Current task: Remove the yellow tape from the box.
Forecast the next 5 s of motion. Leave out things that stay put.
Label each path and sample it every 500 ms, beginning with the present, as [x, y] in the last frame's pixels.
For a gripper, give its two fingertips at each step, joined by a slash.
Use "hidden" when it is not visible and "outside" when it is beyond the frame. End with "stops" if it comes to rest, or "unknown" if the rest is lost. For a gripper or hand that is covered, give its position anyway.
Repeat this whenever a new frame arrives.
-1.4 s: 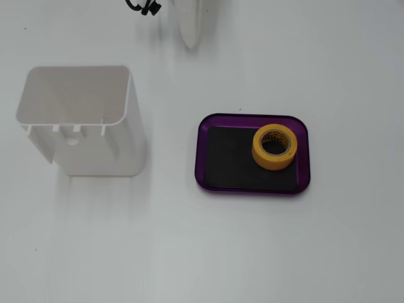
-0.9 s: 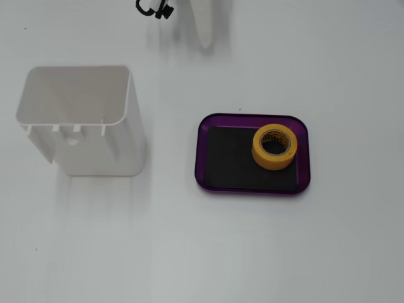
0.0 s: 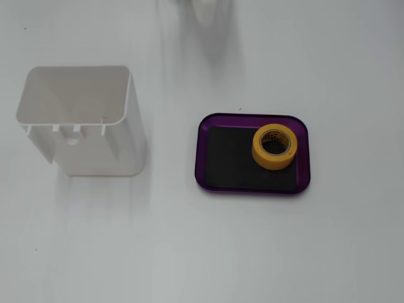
yellow tape roll: [275, 147] [275, 147] [275, 147] [275, 147] [275, 147] [275, 147] [275, 147] [275, 142] [269, 120] [250, 59] [235, 46]
white robot gripper: [206, 26]/[205, 22] [267, 88]/[255, 72] [281, 121]/[266, 101] [281, 139]/[267, 118] [280, 141]/[267, 121] [280, 141]/[267, 120] [280, 141]/[267, 120] [275, 145]/[264, 126] [265, 119]/[260, 109] [247, 59]/[240, 48] [232, 47]/[227, 35]

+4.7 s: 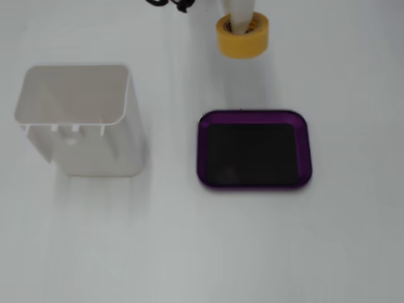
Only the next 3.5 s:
yellow tape roll: [242, 35] [230, 54] [226, 64] [227, 68] stops
white robot gripper: [239, 35]/[232, 23] [227, 56]/[223, 44] [225, 66]/[220, 51] [229, 68]/[220, 46] [226, 52]/[216, 34] [215, 20]/[207, 21] [211, 40]/[207, 36] [209, 52]/[206, 45]

